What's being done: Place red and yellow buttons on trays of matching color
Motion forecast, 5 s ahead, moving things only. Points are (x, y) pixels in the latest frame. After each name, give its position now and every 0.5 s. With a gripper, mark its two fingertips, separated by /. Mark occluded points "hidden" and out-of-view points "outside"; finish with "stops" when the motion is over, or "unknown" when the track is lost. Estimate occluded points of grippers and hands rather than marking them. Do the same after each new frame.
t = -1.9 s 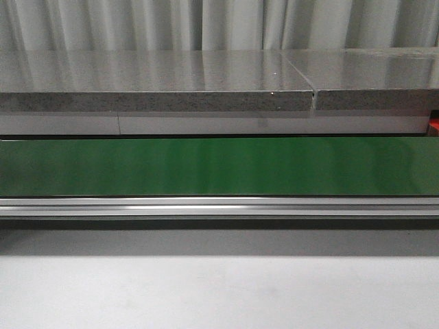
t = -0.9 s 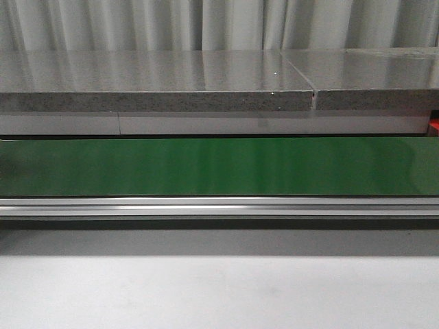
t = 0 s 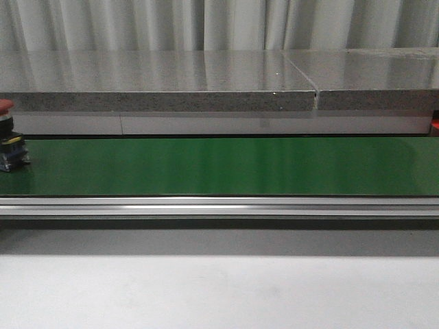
red push button: (8, 136) (27, 135) (47, 135) (73, 135) (98, 135) (124, 134) (150, 134) (175, 134) (198, 134) (222, 134) (247, 134)

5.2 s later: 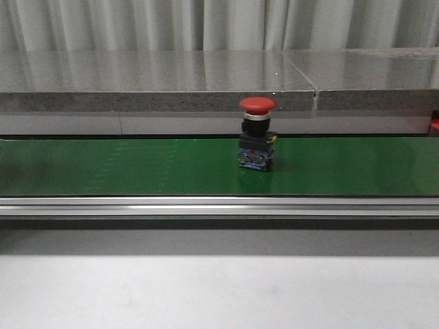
red push button: (257, 134) (282, 134) (306, 134) (331, 134) (355, 134) (381, 133) (407, 133) (418, 112) hidden hidden hidden
yellow push button: hidden (1, 147) (18, 144) (35, 142) (51, 140) (76, 140) (102, 139) (126, 139) (152, 139) (177, 139) (203, 138)
robot's right gripper: outside outside outside outside outside outside (407, 122)/outside (416, 102)/outside outside outside outside

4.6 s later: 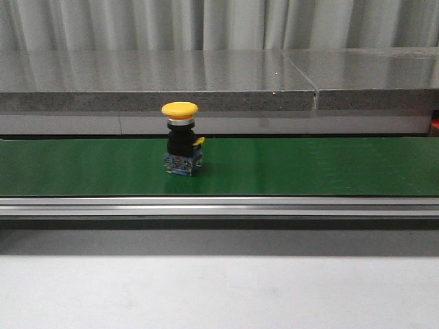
yellow push button: (182, 138) (208, 138) (234, 138) (255, 138) (285, 138) (314, 138) (342, 138) (375, 122) (409, 106) hidden hidden
robot's right gripper: outside outside outside outside outside outside (405, 123)/outside (370, 121)/(409, 115) (385, 128)/(410, 125) outside outside

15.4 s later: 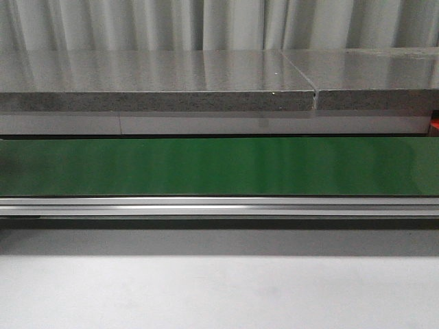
red push button: hidden (1, 143) (13, 136) (35, 136) (60, 135) (84, 135) (109, 135) (134, 135) (158, 134) (184, 134) (209, 134)

